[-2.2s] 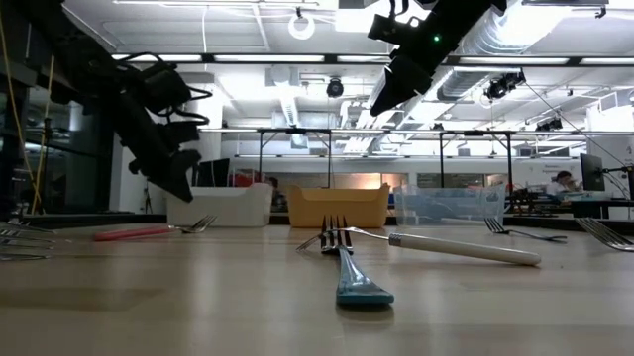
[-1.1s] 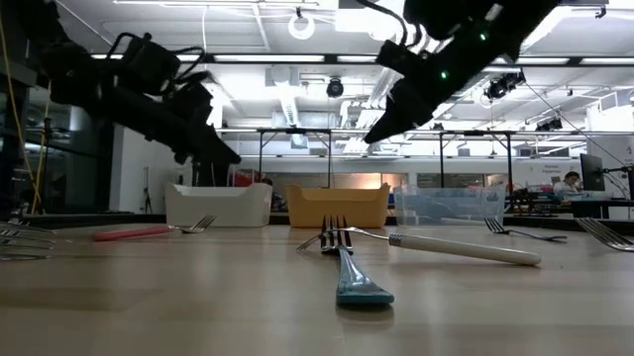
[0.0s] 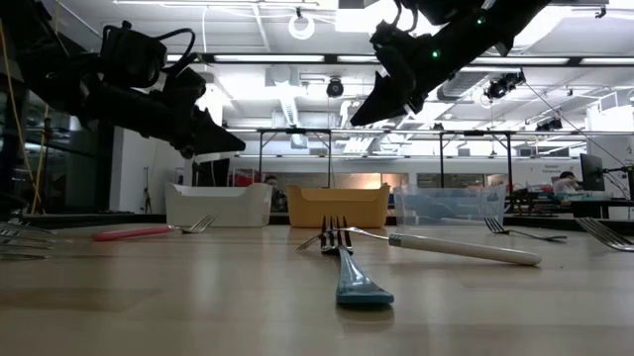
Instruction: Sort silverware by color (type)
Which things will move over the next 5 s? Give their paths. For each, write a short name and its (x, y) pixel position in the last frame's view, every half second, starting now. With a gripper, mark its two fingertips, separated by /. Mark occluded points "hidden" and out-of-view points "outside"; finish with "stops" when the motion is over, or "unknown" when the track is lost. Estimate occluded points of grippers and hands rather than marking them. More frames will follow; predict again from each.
white-handled fork: (426, 245) (426, 245) (426, 245) (426, 245) (426, 245) (428, 238) (436, 196) (443, 155) (444, 174) (442, 191) (446, 197)
robot's left gripper: (245, 146)/(245, 146) (245, 147)/(245, 147) (246, 146)/(246, 146) (246, 145)/(246, 145) (249, 138)/(249, 138) (251, 131)/(251, 131) (252, 126)/(252, 126) stops
robot's right gripper: (353, 123)/(354, 124) (379, 144)/(382, 147) (399, 125)/(405, 136) (392, 129)/(396, 139) (404, 225)/(408, 224) (421, 260)/(421, 259) (441, 151)/(440, 150) (440, 143)/(439, 143) (444, 177)/(443, 177) (442, 196)/(442, 195) (449, 202)/(449, 201)

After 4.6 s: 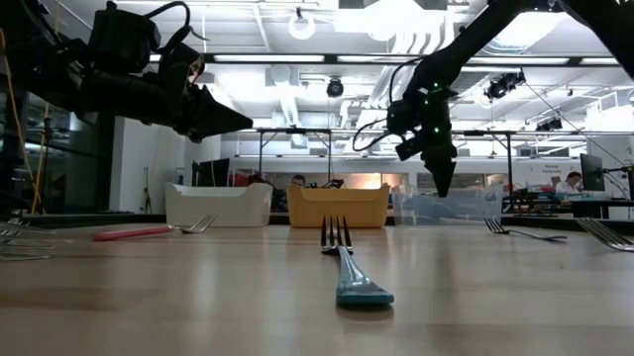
white-handled fork: (442, 193) (447, 198) (450, 207) (451, 213) stops
red-handled fork: (10, 242) (10, 242) (10, 242) (10, 242) (10, 242) (10, 242) (10, 242) (10, 242) (10, 242) (11, 234) (51, 188)
robot's left gripper: (252, 124)/(252, 124) (252, 124)/(252, 124) (252, 124)/(252, 124) (252, 127)/(252, 127) (250, 132)/(250, 132) (218, 128)/(218, 128) (30, 97)/(24, 89) outside outside outside outside
robot's right gripper: (443, 197)/(443, 197) (450, 202)/(450, 201) (451, 202)/(451, 201) (418, 169)/(418, 169) (362, 157)/(362, 157) (374, 120)/(374, 120) (387, 119)/(387, 119) stops

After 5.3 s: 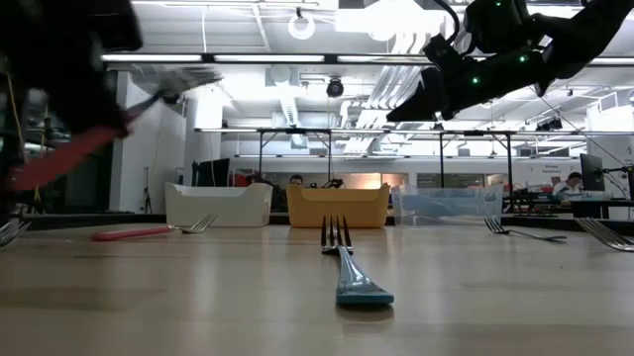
red-handled fork: (109, 129) (192, 86) (258, 60) (273, 60) (274, 56) (274, 54) (274, 54) (274, 54) (300, 92) (326, 145) (339, 181)
robot's left gripper: (128, 131)/(127, 128) (236, 78)/(235, 76) (263, 62)/(262, 60) (282, 67)/(282, 65) (281, 61)/(281, 59) (279, 52)/(279, 50) (280, 51)/(279, 49) (281, 56)/(280, 50) (274, 82)/(272, 73) (268, 90)/(267, 83) (269, 92)/(267, 85)
robot's right gripper: (386, 118)/(386, 118) (378, 104)/(378, 104) (345, 88)/(347, 94) (295, 81)/(299, 95) (280, 80)/(282, 86) (280, 76)/(282, 85) (277, 71)/(278, 78) (279, 79)/(279, 81) (304, 95)/(305, 97) (352, 158)/(352, 158) (359, 188)/(359, 188)

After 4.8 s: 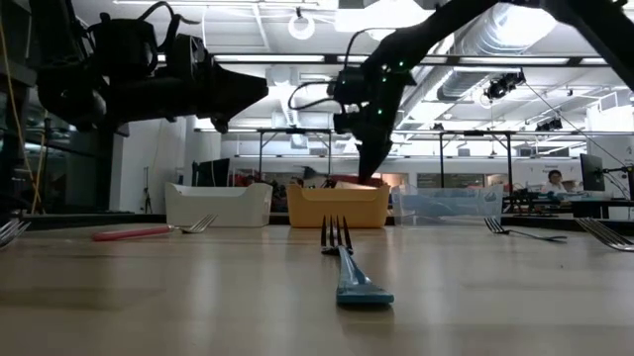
teal-handled fork: (352, 267) (352, 267) (352, 267) (352, 267) (352, 267) (352, 267) (352, 267) (352, 267) (352, 267) (346, 265) (319, 241)
robot's left gripper: (268, 90)/(267, 84) (269, 94)/(267, 87) (269, 94)/(267, 87) (269, 94)/(267, 88) (269, 100)/(268, 93) stops
robot's right gripper: (361, 184)/(362, 184) (363, 189)/(364, 189) (362, 195)/(363, 195) (358, 178)/(360, 178) (346, 148)/(346, 148) (464, 143)/(465, 144) (583, 160)/(602, 165) (379, 168)/(392, 183) (340, 200)/(341, 219) (342, 227)/(341, 240) (322, 206)/(321, 206)

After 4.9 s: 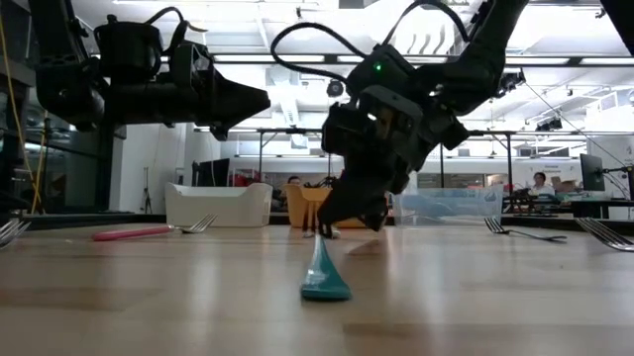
teal-handled fork: (322, 257) (305, 176) (320, 144) (309, 132) (308, 131) (282, 135) (251, 145) (230, 159) (225, 167) (227, 154) (216, 116)
robot's left gripper: (270, 103)/(268, 96) (267, 130)/(267, 122) (302, 119)/(300, 99) (322, 122)/(323, 102) (332, 121)/(332, 120) (312, 124)/(312, 124) (244, 129)/(244, 129) (228, 143)/(228, 143) (227, 157)/(227, 157) (244, 133)/(244, 133) (221, 115)/(221, 115)
robot's right gripper: (325, 218)/(324, 220) (327, 133)/(327, 133) (334, 103)/(334, 103) (327, 86)/(327, 86) (326, 85)/(326, 85) (345, 60)/(347, 65) (359, 67)/(359, 67) stops

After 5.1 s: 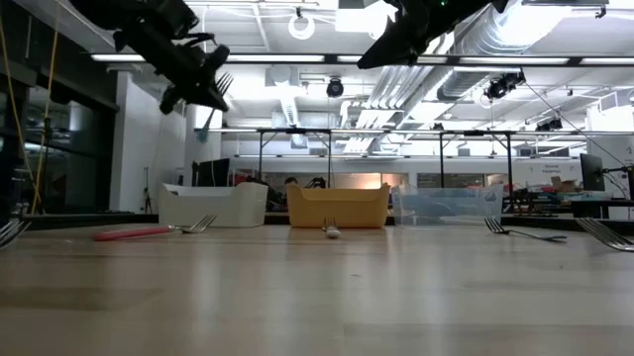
teal-handled fork: (213, 108) (214, 145) (215, 182) hidden hidden hidden hidden hidden hidden hidden hidden
robot's left gripper: (226, 110)/(226, 110) (223, 146)/(225, 145) (231, 170)/(232, 169) (213, 160)/(221, 158) (202, 152)/(206, 152) (200, 147)/(200, 147) (244, 129)/(244, 129) (215, 172)/(215, 172) (237, 175)/(237, 175) (254, 125)/(254, 125) (256, 124)/(256, 124)
robot's right gripper: (359, 67)/(359, 67) (358, 64)/(358, 64) (358, 64)/(358, 64) (359, 67)/(359, 67) (360, 67)/(360, 67) (361, 70)/(361, 70) (369, 107)/(369, 107) (367, 109)/(367, 109) (378, 126)/(378, 126) (434, 158)/(434, 158) (527, 154)/(531, 156)

